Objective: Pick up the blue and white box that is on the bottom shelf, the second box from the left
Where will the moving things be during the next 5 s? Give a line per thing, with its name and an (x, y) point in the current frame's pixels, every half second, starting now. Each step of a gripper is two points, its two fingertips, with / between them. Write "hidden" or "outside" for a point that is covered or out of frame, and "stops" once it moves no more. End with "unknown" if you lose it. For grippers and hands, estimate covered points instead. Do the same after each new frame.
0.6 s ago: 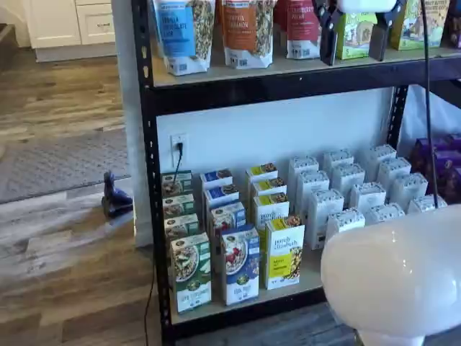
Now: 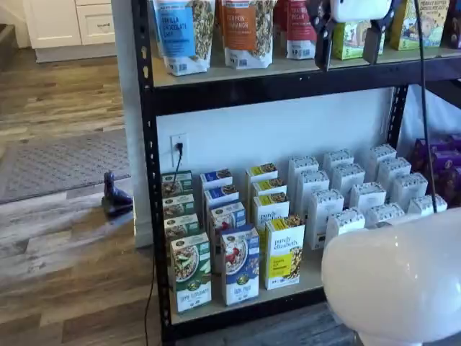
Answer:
robot gripper: (323, 70)/(370, 63) (311, 93)/(355, 87) (298, 116)/(340, 111) (286, 149)/(326, 143) (276, 186)/(314, 178) (270, 205)/(309, 197) (266, 220)/(304, 211) (263, 234)/(300, 225) (262, 249)/(298, 238) (265, 262)/(301, 251) (268, 272)/(303, 262)

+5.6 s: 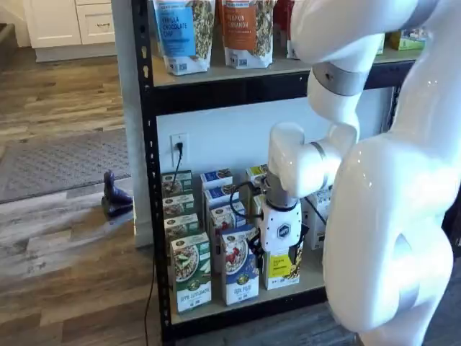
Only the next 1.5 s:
robot gripper: (259, 272)/(292, 263) (254, 266)/(286, 257) (249, 259)/(280, 250) (245, 253)/(274, 245)

